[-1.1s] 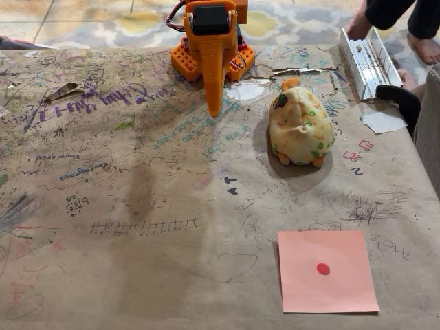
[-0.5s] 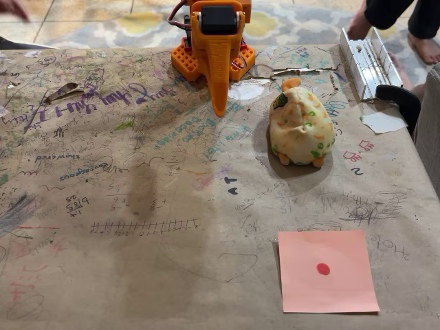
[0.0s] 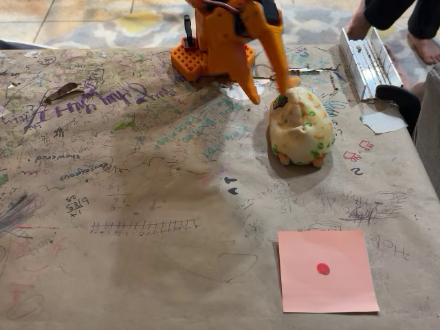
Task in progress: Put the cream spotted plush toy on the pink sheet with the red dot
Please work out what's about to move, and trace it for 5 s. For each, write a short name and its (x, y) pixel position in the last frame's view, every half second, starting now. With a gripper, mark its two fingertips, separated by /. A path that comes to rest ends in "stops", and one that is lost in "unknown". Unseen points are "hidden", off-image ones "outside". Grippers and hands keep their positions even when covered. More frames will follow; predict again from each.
cream spotted plush toy: (301, 125) (302, 126) (284, 122) (258, 91) (256, 27) hidden hidden hidden (290, 255) (283, 248) (283, 248)
gripper: (262, 106)/(274, 101) (264, 125)/(293, 123) (268, 123)/(269, 123) (258, 59)/(258, 59) outside outside outside outside (257, 153)/(279, 150) (244, 121)/(246, 120) (235, 118)/(235, 118)

